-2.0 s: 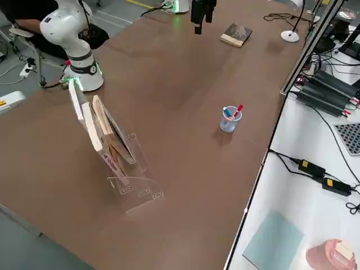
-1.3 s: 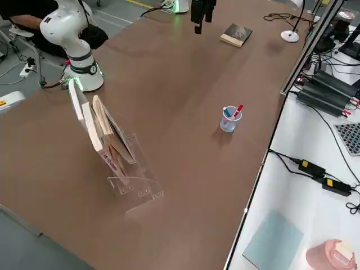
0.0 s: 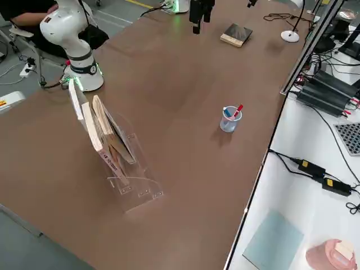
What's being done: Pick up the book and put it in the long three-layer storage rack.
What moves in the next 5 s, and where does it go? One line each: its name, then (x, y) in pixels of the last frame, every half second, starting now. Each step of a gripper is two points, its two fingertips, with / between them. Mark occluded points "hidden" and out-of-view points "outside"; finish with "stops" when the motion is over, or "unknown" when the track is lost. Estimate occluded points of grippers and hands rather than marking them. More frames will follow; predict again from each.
robot's left gripper: (249, 7)/(253, 5) (242, 11)/(246, 11) (243, 14)/(247, 16) (246, 15)/(250, 18) (246, 19)/(249, 23) (248, 19)/(251, 24) (248, 20)/(251, 26) (247, 23)/(249, 29) (247, 23)/(249, 30) stops

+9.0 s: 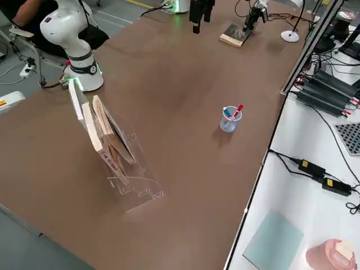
dark-covered paperback book: (236, 35) (236, 34) (237, 33) (238, 30) (239, 25) (240, 19) (240, 13) (239, 13) (237, 14) (236, 15) (236, 19)
robot's left gripper: (244, 31)/(245, 33) (244, 30)/(244, 31) (246, 28)/(247, 28) (249, 24)/(249, 24) (250, 20)/(250, 20) (251, 14)/(251, 15) (252, 10)/(252, 11) (251, 8)/(251, 8) (249, 7)/(249, 7) (246, 12)/(246, 13) (246, 15)/(246, 16)
robot's right gripper: (197, 32)/(207, 22) (197, 32)/(206, 22) (197, 32)/(206, 22) (197, 32)/(206, 22) (197, 32)/(206, 22) (197, 32)/(206, 22) (197, 32)/(206, 22) (197, 32)/(206, 22) (198, 33)/(208, 23) (202, 42)/(211, 31) (206, 56)/(215, 44)

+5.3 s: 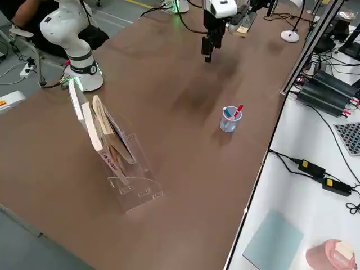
dark-covered paperback book: (236, 21) (234, 23) (233, 25) (231, 25) (229, 26) stops
robot's left gripper: (248, 14)/(247, 15) (245, 18)/(245, 19) (241, 20)/(241, 21) (242, 20)/(242, 20) (240, 20)/(240, 21) (238, 22)/(238, 22) stops
robot's right gripper: (209, 61)/(218, 48) (211, 60)/(223, 44) (214, 55)/(227, 36) (211, 62)/(223, 43) (214, 61)/(226, 42) (216, 61)/(227, 43) (219, 59)/(230, 42) (219, 58)/(230, 40) (217, 56)/(227, 39) (215, 53)/(225, 36) (213, 52)/(223, 35)

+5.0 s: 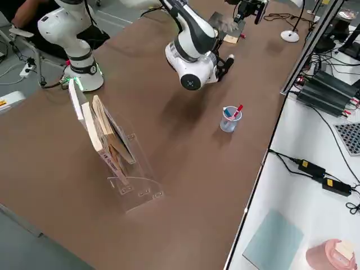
dark-covered paperback book: (227, 27) (227, 27) (227, 27) (227, 27) (227, 27) (227, 28) (228, 31) (228, 37) (225, 48) (221, 59) (207, 72)
robot's left gripper: (236, 23)/(236, 23) (236, 23)/(236, 23) (237, 23)/(236, 24) (237, 23)/(236, 24) (237, 23)/(236, 24) (237, 23)/(236, 23) (237, 22)/(236, 24) (239, 19)/(237, 26) (244, 15)/(241, 27) (246, 16)/(245, 26) (246, 14)/(247, 22)
robot's right gripper: (213, 52)/(223, 35) (211, 49)/(220, 33) (210, 46)/(219, 29) (211, 41)/(219, 25) (213, 37)/(218, 26) (215, 34)/(217, 31) (216, 37)/(217, 34) (216, 41)/(217, 38) (215, 48)/(216, 45) (210, 61)/(212, 57) (201, 69)/(203, 67)

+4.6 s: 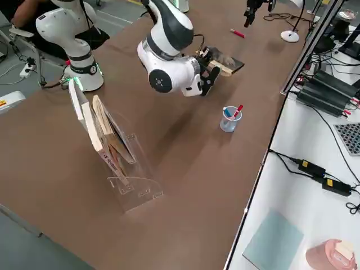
dark-covered paperback book: (220, 61) (204, 75) (188, 89) (173, 102) (160, 112) (152, 120) (145, 129) (140, 134) (137, 135) (134, 136) (134, 137)
robot's left gripper: (247, 16)/(246, 26) (247, 12)/(248, 20) (256, 5)/(259, 9) outside outside outside outside outside outside outside outside
robot's right gripper: (209, 62)/(211, 59) (197, 72)/(199, 70) (182, 81)/(185, 79) (163, 93)/(167, 91) (151, 100)/(155, 98) (146, 107)/(150, 106) (137, 120)/(141, 119) (137, 121)/(141, 120) (133, 124)/(137, 123) (129, 126)/(133, 125) (130, 126)/(134, 125)

